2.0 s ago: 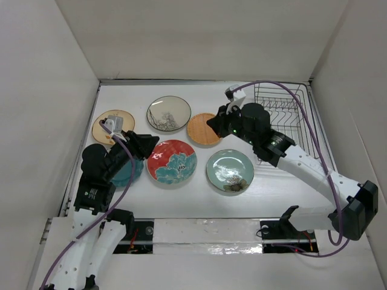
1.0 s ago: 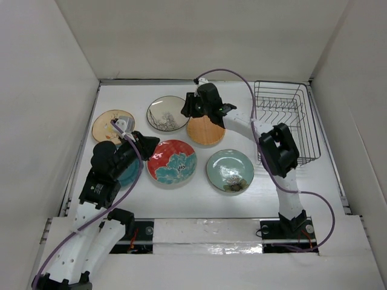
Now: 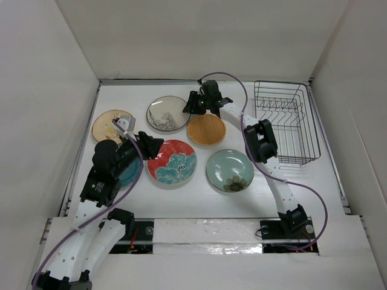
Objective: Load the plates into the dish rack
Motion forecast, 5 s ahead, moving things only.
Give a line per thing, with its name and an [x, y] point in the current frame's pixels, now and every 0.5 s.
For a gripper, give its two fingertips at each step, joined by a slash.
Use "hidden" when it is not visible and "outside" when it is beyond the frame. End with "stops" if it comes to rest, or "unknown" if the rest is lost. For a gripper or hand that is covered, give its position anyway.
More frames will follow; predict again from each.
cream plate with tree pattern: [169, 114] [163, 115] [165, 108] [195, 72] [290, 66] [313, 82] [316, 83] [312, 92] [307, 101] [303, 106] [303, 105]
robot's left gripper: [152, 137]/[162, 139] [151, 136]/[161, 138] [151, 136]/[161, 138] [151, 137]/[161, 139] [160, 144]/[169, 150] [161, 150]/[170, 157] [161, 151]/[169, 157] [160, 150]/[169, 157] [160, 151]/[169, 157] [160, 151]/[169, 157] [161, 151]/[164, 153]
robot's right gripper: [183, 112]/[188, 113] [180, 113]/[180, 113] [181, 110]/[181, 110] [215, 68]/[215, 68] [309, 73]/[309, 73] [331, 87]/[331, 87] [333, 82]/[333, 82] [330, 86]/[330, 86] [327, 95]/[327, 95] [317, 99]/[322, 100] [313, 75]/[313, 75]

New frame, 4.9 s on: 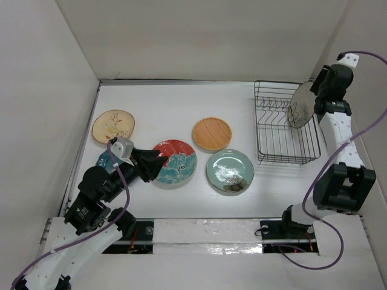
orange woven plate: [212, 134] [212, 134] [212, 134] [210, 135] [206, 132] [234, 89] [308, 86] [299, 100] [296, 104] [295, 107] [295, 108]
robot's left gripper: [160, 151]/[167, 155] [162, 150]/[163, 151] [162, 148]/[168, 151] [162, 148]/[169, 151] [163, 148]/[169, 151] [163, 148]/[169, 151] [161, 148]/[168, 152] [161, 149]/[168, 152] [162, 149]/[169, 153] [162, 148]/[170, 152] [162, 147]/[164, 148]
robot's right gripper: [318, 81]/[326, 84] [231, 96]/[231, 96] [214, 122]/[225, 118] [216, 126]/[224, 124] [217, 123]/[217, 123] [250, 83]/[250, 83] [318, 86]/[318, 86] [311, 94]/[311, 94] [300, 98]/[309, 101] [300, 81]/[304, 82] [202, 125]/[207, 123]

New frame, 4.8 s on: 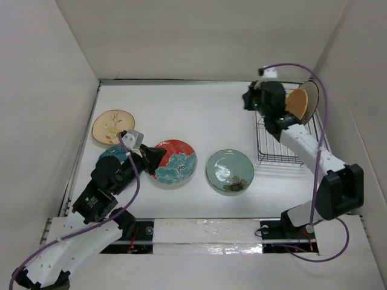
red plate with teal flower: [172, 162] [172, 162] [170, 164] [182, 148] [253, 108] [292, 93] [296, 95] [292, 100] [289, 103] stops
robot's left gripper: [165, 149]/[166, 149] [160, 146]/[165, 148] [159, 145]/[164, 147] [159, 145]/[164, 147] [157, 146]/[164, 150] [157, 148]/[164, 153] [157, 149]/[165, 153] [157, 149]/[165, 153] [157, 149]/[165, 153] [166, 149]/[167, 150] [168, 149]/[169, 150]
robot's right gripper: [242, 96]/[242, 96] [188, 148]/[196, 146] [184, 152]/[185, 151] [194, 141]/[194, 141] [285, 87]/[285, 87] [311, 91]/[311, 91] [319, 84]/[319, 84] [306, 92]/[306, 92] [298, 89]/[308, 91] [266, 117]/[266, 117] [250, 173]/[253, 175]

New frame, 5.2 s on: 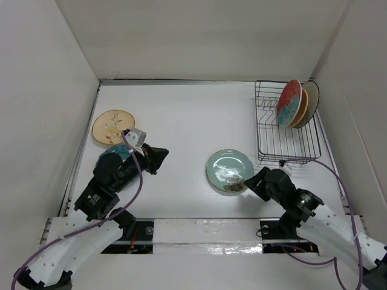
pale green flower plate: [230, 171] [226, 168] [220, 170] [232, 111] [275, 77] hidden hidden [283, 105] stops
robot's left gripper: [166, 149]/[168, 150] [165, 149]/[167, 150] [164, 149]/[167, 151] [163, 149]/[166, 150] [164, 149]/[166, 150] [165, 149]/[167, 150] [165, 149]/[168, 150] [165, 149]/[168, 150] [165, 148]/[169, 150] [160, 145]/[161, 146] [152, 139]/[156, 140]
robot's right gripper: [245, 182]/[252, 188] [238, 179]/[242, 184] [236, 180]/[236, 180] [238, 122]/[238, 122] [299, 76]/[299, 76] [296, 80]/[296, 80] [301, 85]/[301, 85] [291, 100]/[291, 100] [282, 100]/[296, 102] [215, 101]/[215, 101] [149, 156]/[158, 155]

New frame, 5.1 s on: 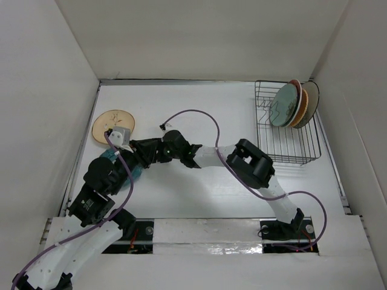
dark teal scalloped plate: [119, 166] [118, 167] [128, 175] [164, 136] [266, 89] [278, 94] [282, 95] [280, 100] [278, 105] stops
robot's left gripper: [152, 139]/[157, 140] [152, 139]/[157, 141] [151, 140]/[156, 141] [147, 140]/[153, 142] [148, 141]/[154, 144] [148, 142]/[154, 144] [149, 142]/[155, 144] [148, 141]/[155, 144] [149, 141]/[155, 144] [150, 140]/[152, 140] [144, 136]/[146, 136]
robot's right gripper: [145, 159]/[153, 158] [131, 162]/[136, 163] [142, 167]/[142, 167] [186, 120]/[186, 120] [297, 80]/[297, 81] [291, 87]/[292, 87] [296, 86]/[297, 86] [292, 90]/[292, 90] [283, 98]/[290, 99] [251, 78]/[251, 78] [158, 129]/[158, 129]

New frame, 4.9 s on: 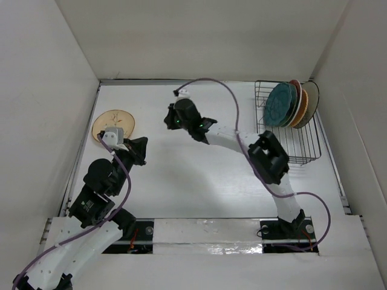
beige plate with bird pattern: [113, 127] [113, 127] [113, 127] [113, 127] [116, 125] [120, 124] [143, 117] [160, 121] [171, 133] [249, 86] [272, 94]
robot's left gripper: [145, 137]/[147, 137] [135, 124]/[140, 122] [95, 143]/[101, 131] [98, 154]/[102, 141] [104, 143]/[106, 135] [110, 136]/[111, 134] [126, 128]/[127, 127] [142, 131]/[143, 129] [146, 138]/[152, 133] [160, 134]/[176, 137] [165, 143]/[183, 151]
robot's right gripper: [165, 119]/[165, 119] [166, 137]/[166, 137] [176, 141]/[185, 137] [182, 144]/[190, 139] [181, 144]/[190, 140] [182, 143]/[194, 137] [176, 132]/[188, 131] [175, 120]/[186, 121] [180, 128]/[182, 128] [257, 87]/[260, 87] [284, 89]/[287, 89]

